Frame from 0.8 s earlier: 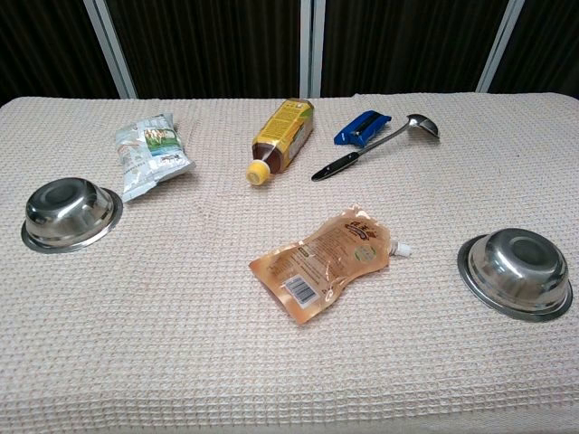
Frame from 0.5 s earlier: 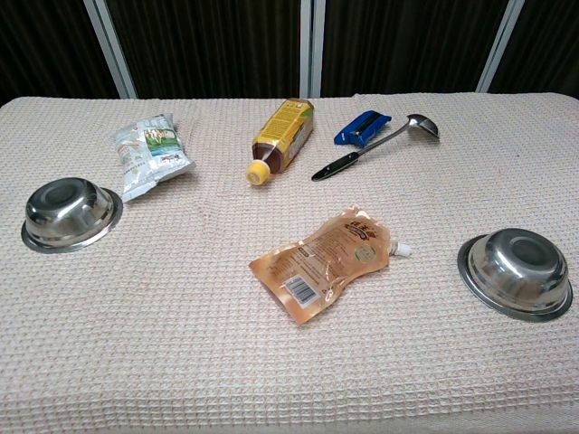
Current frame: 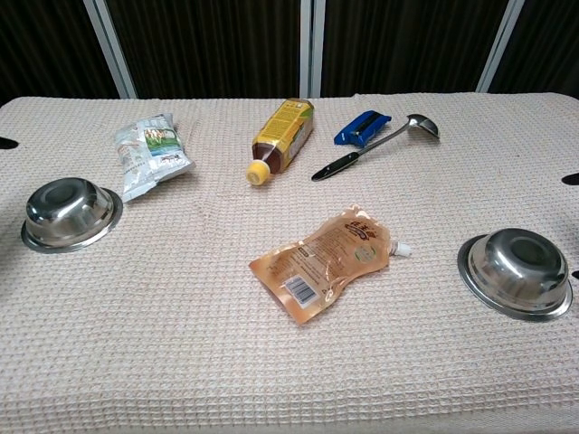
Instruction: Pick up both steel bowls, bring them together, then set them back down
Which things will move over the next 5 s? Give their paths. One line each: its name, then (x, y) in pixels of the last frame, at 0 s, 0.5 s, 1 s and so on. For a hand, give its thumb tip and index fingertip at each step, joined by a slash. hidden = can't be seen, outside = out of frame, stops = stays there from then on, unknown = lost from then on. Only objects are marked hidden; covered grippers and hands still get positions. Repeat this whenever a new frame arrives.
steel bowl: (71, 214) (71, 214) (71, 214) (71, 214) (70, 212) (67, 176) (75, 79) (131, 20) (173, 14) (183, 10) (135, 17)
steel bowl: (516, 274) (493, 262) (493, 262) (493, 262) (492, 260) (490, 227) (480, 115) (368, 34) (257, 22) (232, 13) (286, 24)
left robot hand: (0, 231)/(19, 145) (52, 240)/(91, 151) (64, 239)/(110, 158) (71, 240)/(123, 167) (67, 241)/(111, 179) (71, 203)/(98, 144) (87, 89)/(91, 43) (142, 10)/(137, 0) (179, 0)/(177, 0) (189, 0)/(187, 0) (147, 8)/(142, 0)
right robot hand: (572, 274)/(561, 180) (517, 284)/(490, 197) (510, 289)/(481, 207) (504, 294)/(472, 215) (498, 289)/(469, 215) (491, 251)/(473, 182) (474, 140)/(479, 69) (365, 32)/(381, 1) (257, 2)/(272, 0) (236, 0)/(249, 0) (286, 15)/(301, 0)

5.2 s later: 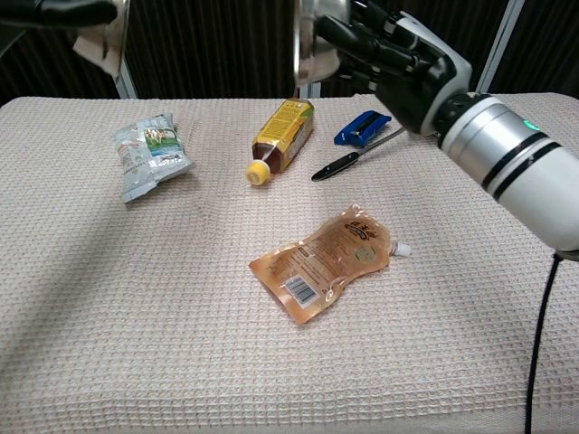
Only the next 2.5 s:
steel bowl: (101, 24) (27, 146) (18, 217) (28, 219) (39, 219) (39, 219)
steel bowl: (320, 34) (476, 174) (537, 217) (530, 233) (514, 255) (514, 255)
left robot hand: (118, 13)/(110, 0) (26, 171)/(52, 103) (11, 244)/(53, 188) (14, 240)/(64, 164) (0, 222)/(52, 138) outside
right robot hand: (316, 25)/(335, 0) (476, 193)/(470, 125) (539, 238)/(524, 169) (538, 246)/(519, 175) (550, 241)/(535, 146) outside

